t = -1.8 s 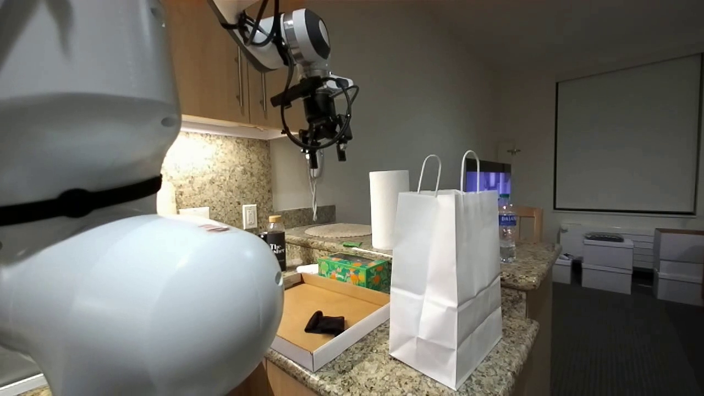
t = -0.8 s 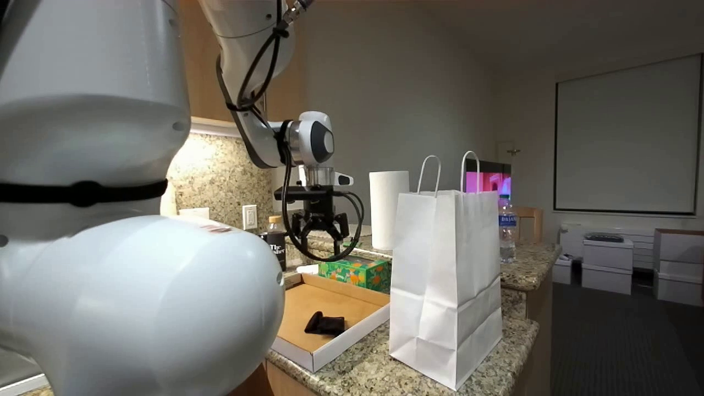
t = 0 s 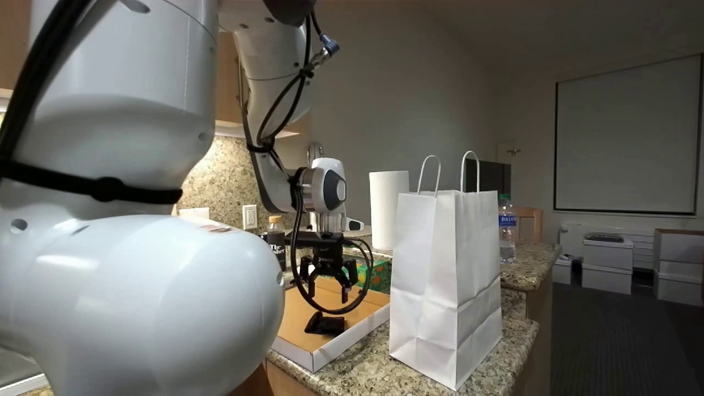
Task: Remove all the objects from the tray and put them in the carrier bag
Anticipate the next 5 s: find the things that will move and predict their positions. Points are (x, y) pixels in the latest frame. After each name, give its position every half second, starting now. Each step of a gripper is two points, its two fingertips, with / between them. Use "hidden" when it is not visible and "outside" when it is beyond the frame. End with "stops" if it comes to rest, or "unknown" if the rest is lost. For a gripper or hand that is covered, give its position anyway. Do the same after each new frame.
small black cloth item: (324, 323) (324, 323) (324, 324) (322, 324) (320, 321) (317, 300) (314, 264) (315, 221) (339, 176) (379, 143) (408, 135)
gripper: (343, 302)/(313, 298) (337, 319)/(306, 315) (334, 330)/(306, 328) (323, 328)/(311, 327) (316, 323)/(313, 323) (312, 301)/(309, 301) (311, 271)/(308, 271) (311, 227)/(308, 228) (330, 173)/(327, 175) (376, 149)/(373, 150) (402, 135)/(399, 136)

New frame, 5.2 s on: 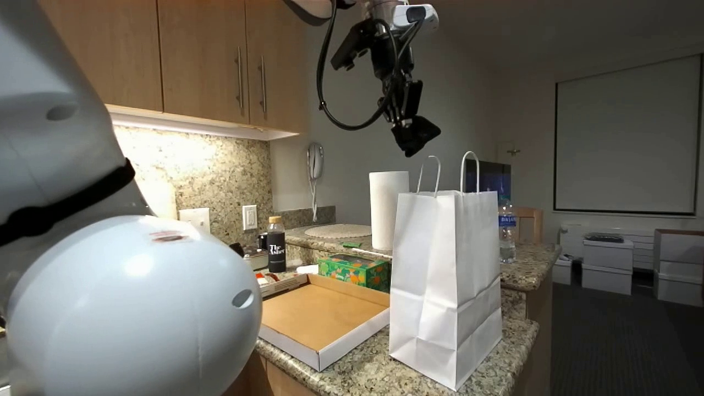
small black cloth item: (416, 135) (425, 156) (425, 184) (425, 188) (425, 188) (425, 188) (425, 188) (425, 188) (423, 187) hidden hidden
gripper: (407, 141)/(405, 141) (416, 160)/(412, 160) (421, 159)/(407, 159) (422, 151)/(402, 152) (419, 167)/(400, 166) (413, 174)/(398, 173) (403, 187)/(389, 187) (411, 199)/(397, 199) (418, 182)/(411, 186) (423, 169)/(417, 175) (420, 158)/(413, 161)

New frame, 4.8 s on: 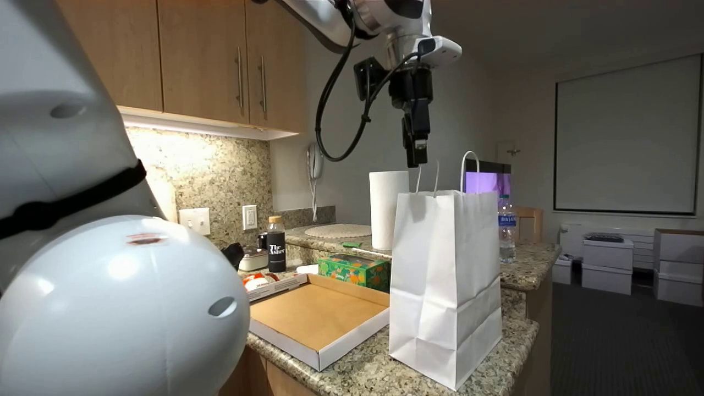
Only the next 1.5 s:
gripper: (421, 164)/(415, 168) (397, 152)/(386, 155) (348, 158)/(331, 163) (330, 181)/(304, 186)

